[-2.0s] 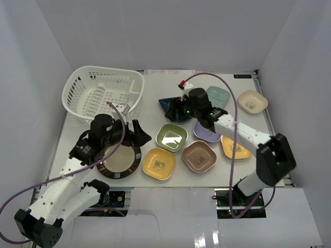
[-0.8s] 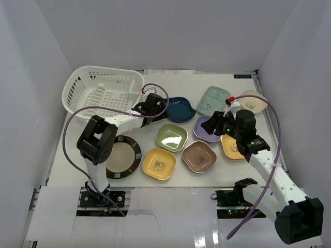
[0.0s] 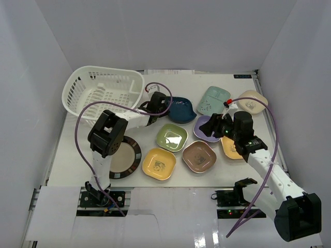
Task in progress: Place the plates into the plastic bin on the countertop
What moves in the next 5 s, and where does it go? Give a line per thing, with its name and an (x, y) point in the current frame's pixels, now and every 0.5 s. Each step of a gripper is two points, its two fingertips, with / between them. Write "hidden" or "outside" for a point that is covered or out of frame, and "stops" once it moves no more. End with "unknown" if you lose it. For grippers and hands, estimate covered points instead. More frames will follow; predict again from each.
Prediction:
dark blue leaf-shaped plate: (179, 110) (174, 82) (120, 93) (109, 104) (109, 107) (109, 107) (109, 107) (109, 107) hidden hidden hidden
round dark-rimmed plate: (118, 157) (118, 157) (118, 157) (118, 157) (118, 157) (118, 157) (117, 158) (112, 150) (102, 120) (96, 81) (102, 94)
robot's left gripper: (167, 109)/(167, 109) (159, 82)/(159, 82) (93, 90)/(93, 90) (96, 109)/(96, 109) (90, 109)/(101, 99) (93, 100)/(104, 90) (136, 105)/(147, 106) (140, 96)/(152, 101) (127, 81)/(139, 92) (136, 87)/(148, 98) (146, 94)/(159, 103)
robot's right gripper: (200, 127)/(208, 126) (200, 124)/(209, 124) (197, 126)/(206, 125) (176, 139)/(184, 135) (150, 145)/(158, 140) (134, 146)/(141, 143) (130, 149)/(135, 148) (131, 148)/(131, 148) (127, 128)/(127, 128) (114, 74)/(114, 74) (121, 90)/(121, 90)

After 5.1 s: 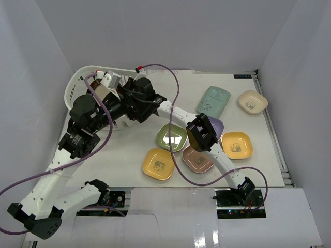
round dark-rimmed plate: (103, 97) (105, 103) (105, 105) stops
mint green rectangular plate: (214, 102) (214, 102) (214, 102) (214, 102) (213, 101) (206, 91) (159, 70) (109, 86) (110, 100) (114, 104) (114, 104)
robot's left gripper: (147, 95)/(159, 103) (142, 92)/(156, 99) (133, 94)/(149, 99) (145, 121)/(157, 128) (144, 127)/(156, 134) (145, 122)/(158, 129) (146, 105)/(157, 114) (145, 104)/(156, 114) (145, 104)/(156, 113) (136, 106)/(150, 111) (145, 124)/(159, 125)
robot's right gripper: (118, 90)/(119, 91) (111, 92)/(123, 91) (146, 79)/(148, 79) (220, 99)/(229, 103) (219, 109)/(222, 112) (217, 95)/(217, 95) (163, 74)/(163, 74) (121, 91)/(121, 91) (114, 98)/(121, 97) (118, 93)/(129, 91) (215, 94)/(222, 97)

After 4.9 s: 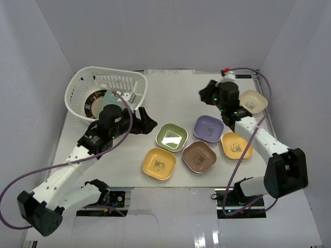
olive green square plate: (172, 137) (172, 137) (172, 137) (172, 137) (172, 135) (146, 96) (118, 91) (112, 106) (110, 109) (110, 110) hidden
cream square plate: (252, 102) (252, 103) (251, 103) (234, 98) (225, 95) (221, 93) (184, 90) (141, 79) (126, 94) (108, 106) (108, 107)
robot's left gripper: (143, 121)/(157, 123) (147, 132)/(161, 132) (147, 130)/(161, 131) (150, 131)/(160, 132) (159, 130)/(159, 130) (146, 97)/(146, 97) (103, 95)/(103, 95) (95, 106)/(102, 101) (92, 60)/(105, 54) (128, 82)/(139, 85) (132, 93)/(143, 98)
robot's right gripper: (199, 91)/(204, 92) (243, 96)/(254, 99) (238, 101)/(238, 101) (220, 93)/(220, 93) (212, 89)/(212, 89) (213, 88)/(213, 88) (175, 96)/(175, 96) (133, 85)/(133, 85) (115, 96)/(115, 96) (100, 118)/(103, 112) (128, 119)/(134, 112)

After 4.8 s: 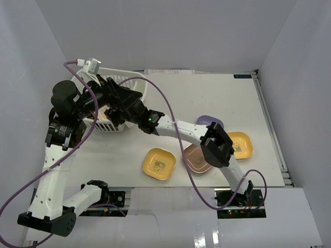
yellow square plate: (159, 164) (159, 164) (159, 164) (158, 162) (160, 140) (137, 111) (111, 102) (109, 106) (109, 109) hidden hidden
purple square plate: (208, 129) (208, 129) (208, 129) (209, 129) (208, 126) (203, 124) (192, 121) (164, 111) (126, 97) (112, 105) (109, 109)
robot's left gripper: (130, 89)/(141, 93) (140, 117)/(149, 117) (138, 147)/(152, 146) (139, 160)/(149, 160) (145, 155)/(145, 155) (120, 99)/(120, 99) (95, 107)/(95, 107) (97, 111)/(101, 109) (87, 97)/(102, 88) (107, 83)/(121, 80) (145, 94)/(155, 96)
robot's right gripper: (107, 116)/(113, 108) (175, 121)/(176, 121) (195, 130)/(204, 128) (192, 133)/(199, 131) (195, 129)/(195, 129) (192, 121)/(192, 121) (181, 127)/(181, 127) (166, 110)/(166, 110) (124, 106)/(124, 106) (103, 112)/(104, 111) (151, 111)/(153, 109)

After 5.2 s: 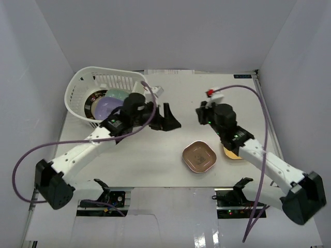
brown square plate: (199, 157) (199, 157) (198, 158) (162, 113) (121, 101) (110, 106) (110, 108) (110, 109) (110, 109) (110, 109) hidden
yellow square plate: (237, 145) (237, 145) (233, 145) (230, 145) (214, 140) (187, 116) (147, 100) (127, 101) (115, 106) (111, 110) (111, 110)
robot's left gripper: (169, 123)/(180, 125) (175, 155)/(188, 159) (184, 156)/(184, 156) (162, 124)/(162, 124) (99, 105)/(99, 105) (97, 112)/(97, 112) (90, 99)/(107, 92) (98, 73)/(115, 72) (109, 79)/(125, 78) (111, 77)/(127, 77) (114, 90)/(129, 91)
robot's right gripper: (195, 110)/(197, 110) (219, 140)/(227, 142) (218, 141)/(221, 142) (218, 140)/(218, 140) (205, 136)/(205, 136) (178, 119)/(178, 119) (134, 93)/(134, 93) (106, 102)/(106, 102) (93, 106)/(102, 104) (132, 110)/(133, 109) (148, 122)/(148, 122)

